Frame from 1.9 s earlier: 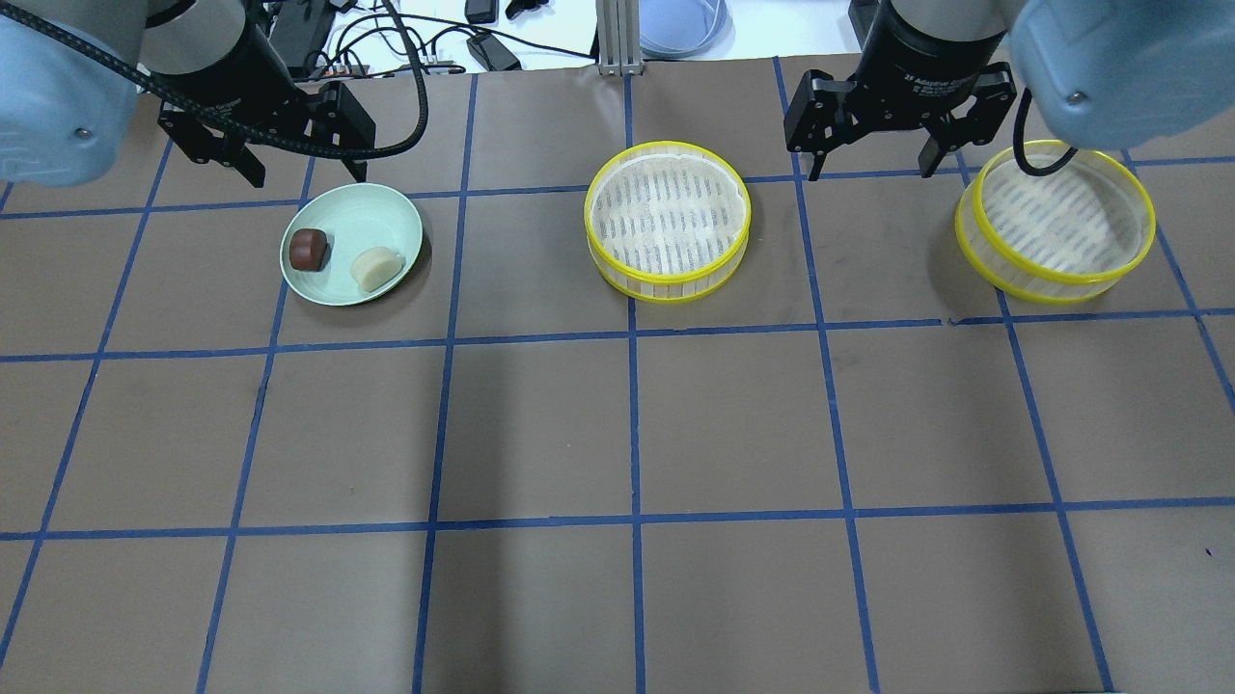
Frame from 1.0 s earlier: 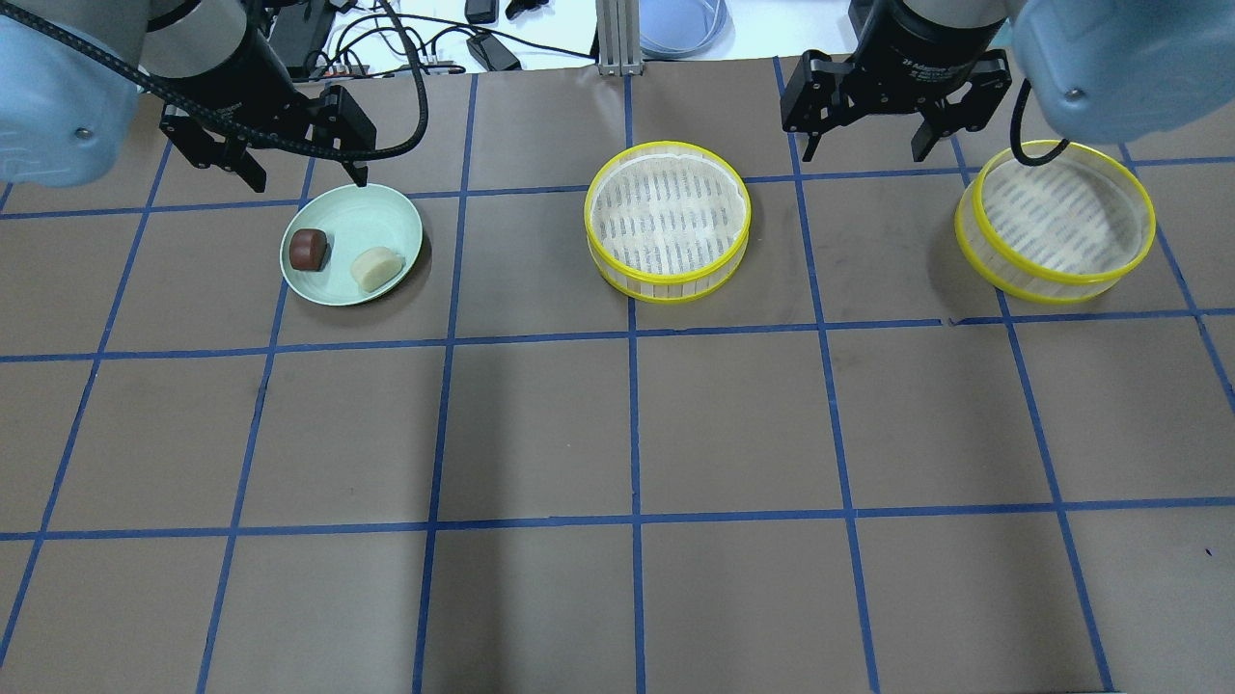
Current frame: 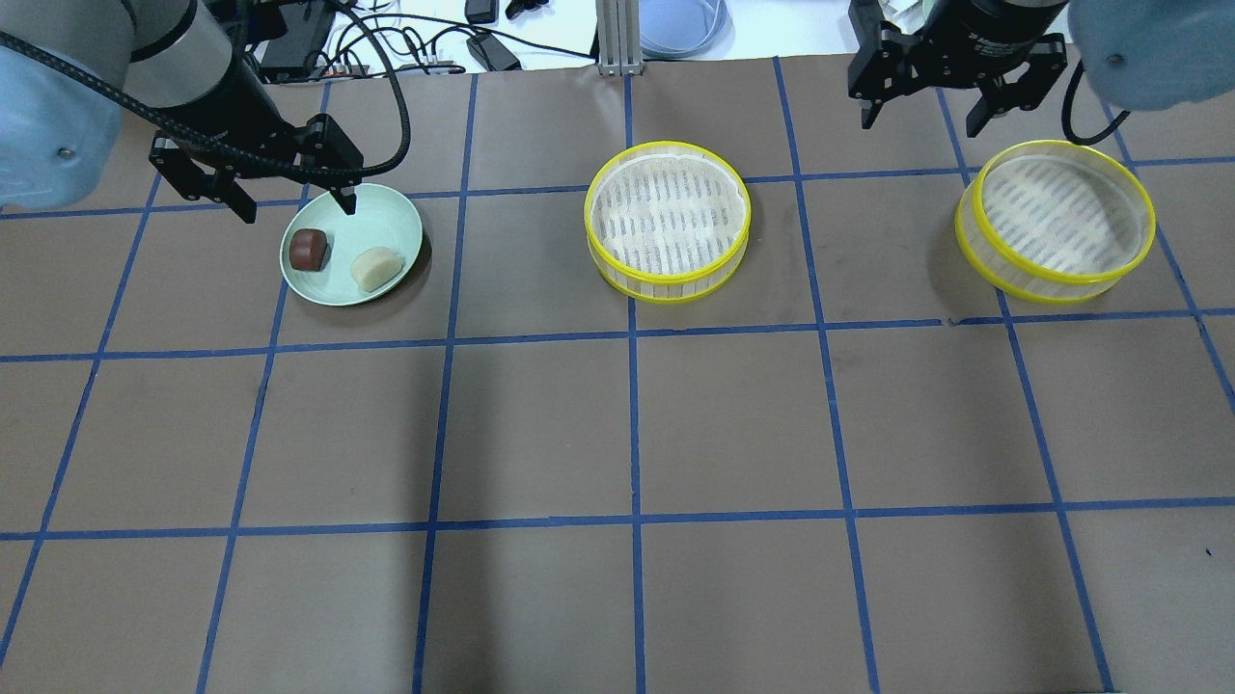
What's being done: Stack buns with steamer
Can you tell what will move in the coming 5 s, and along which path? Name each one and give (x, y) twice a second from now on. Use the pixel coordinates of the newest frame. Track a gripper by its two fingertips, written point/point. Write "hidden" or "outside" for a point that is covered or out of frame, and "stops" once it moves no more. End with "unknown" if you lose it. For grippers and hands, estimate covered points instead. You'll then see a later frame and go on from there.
white bun: (376, 268) (376, 268) (376, 268) (376, 268) (376, 268) (370, 267) (360, 248) (409, 187) (517, 172) (600, 184) (626, 199)
yellow-rimmed steamer basket: (1056, 222) (1056, 222) (1056, 222) (1056, 222) (1056, 222) (1056, 222) (1063, 234) (1068, 230) (1075, 218) (1028, 201) (968, 191)
robot's left gripper: (261, 218)/(353, 210) (253, 232)/(335, 228) (293, 233)/(360, 245) (327, 247)/(381, 268) (344, 256)/(385, 273) (356, 255)/(383, 269) (359, 245)/(365, 247) (394, 183)/(401, 182) (513, 167)/(517, 165) (602, 183)/(606, 180) (625, 203)/(630, 200)
robot's right gripper: (869, 121)/(965, 130) (1000, 110)/(1088, 109) (1093, 141)/(1169, 126) (1107, 197)/(1168, 183) (1113, 216)/(1164, 205) (1126, 221)/(1152, 216) (1139, 220)/(1145, 219) (1147, 216)/(1153, 215) (1160, 204)/(1167, 204) (1121, 190)/(1129, 190) (1061, 183)/(1069, 183)

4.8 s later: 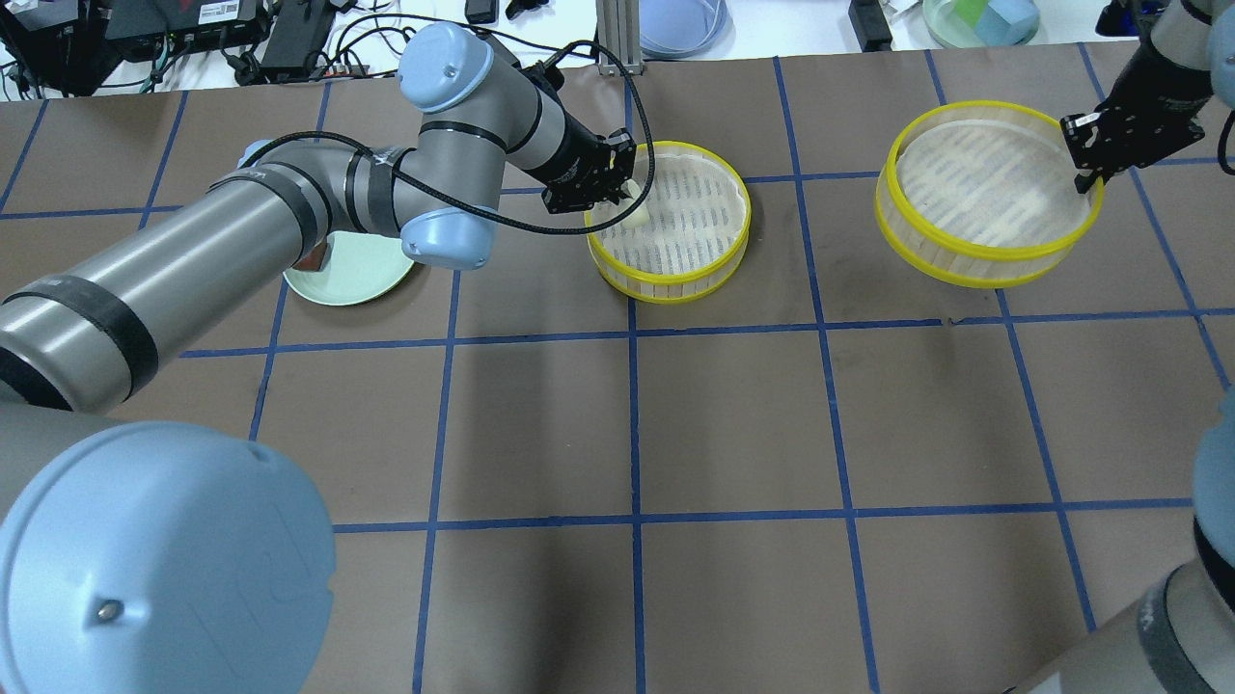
brown bun: (309, 249) (309, 249) (309, 249) (309, 249) (309, 249) (309, 249) (309, 249) (308, 250) (305, 247) (298, 225) (292, 212)
yellow-rimmed steamer basket: (990, 195) (921, 184) (853, 181) (793, 187) (740, 192) (693, 194) (671, 183) stops
robot's left gripper: (623, 202)/(627, 199) (613, 205)/(644, 182) (603, 203)/(656, 162) (527, 173)/(588, 145) (342, 173)/(407, 164) (273, 214)/(335, 226) (288, 229)/(342, 250) (291, 242)/(334, 259) (304, 249)/(316, 253) (296, 229)/(306, 231) (299, 199)/(306, 200)
robot's right gripper: (1080, 187)/(1088, 187) (1020, 172)/(1029, 173) (937, 182)/(944, 182) (890, 190)/(897, 191) (826, 199)/(834, 200) (774, 207)/(781, 209) (757, 197)/(763, 198) (756, 200)/(762, 202) (749, 205)/(755, 207) stops

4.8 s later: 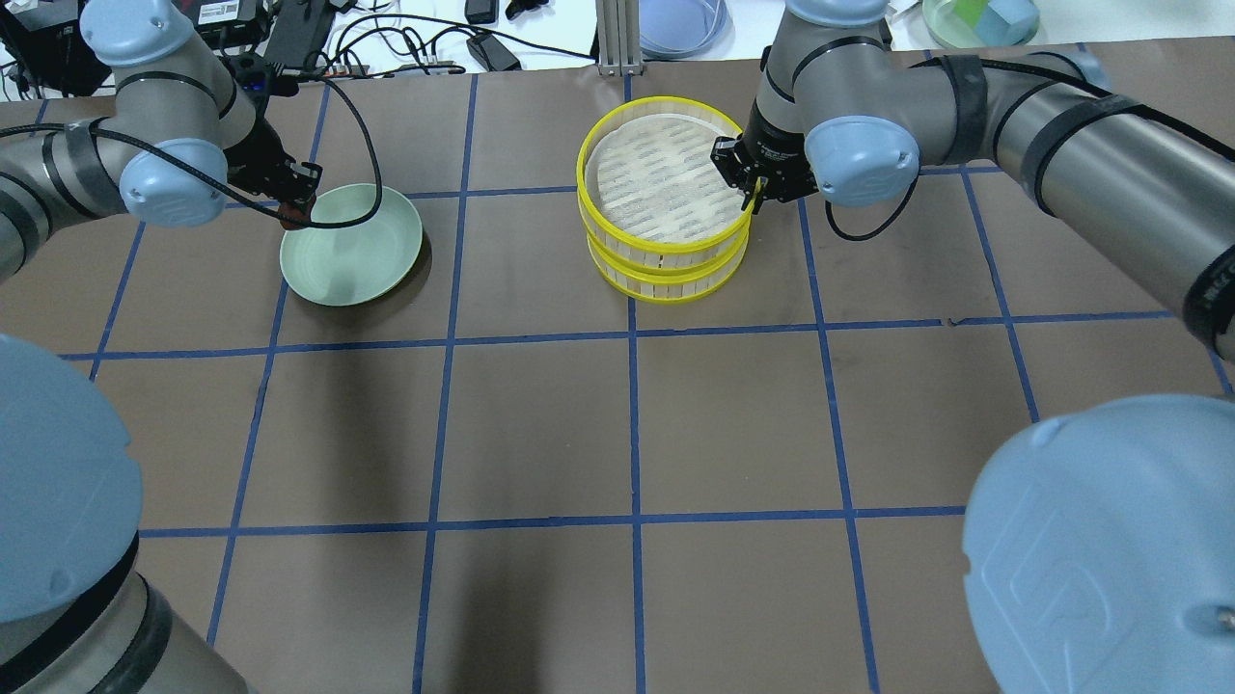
brown bun: (293, 210) (289, 215) (285, 221) (284, 229) (269, 233) (319, 207) (381, 177) (455, 156) (547, 150) (619, 158) (640, 167)
robot's left gripper: (296, 208)/(303, 209) (305, 196)/(313, 197) (288, 211)/(297, 211) (287, 224)/(295, 225) (272, 227)/(281, 228) (269, 228)/(278, 228) (330, 196)/(339, 194) (464, 133)/(472, 129) (561, 128)/(567, 122) (615, 154)/(623, 146) (621, 163)/(657, 118)
robot's right gripper: (747, 205)/(754, 207) (749, 206)/(755, 208) (748, 208)/(754, 210) (747, 206)/(757, 209) (732, 195)/(775, 209) (746, 163)/(800, 179) (819, 179)/(897, 188) (839, 192)/(954, 197) (833, 181)/(943, 172) stops

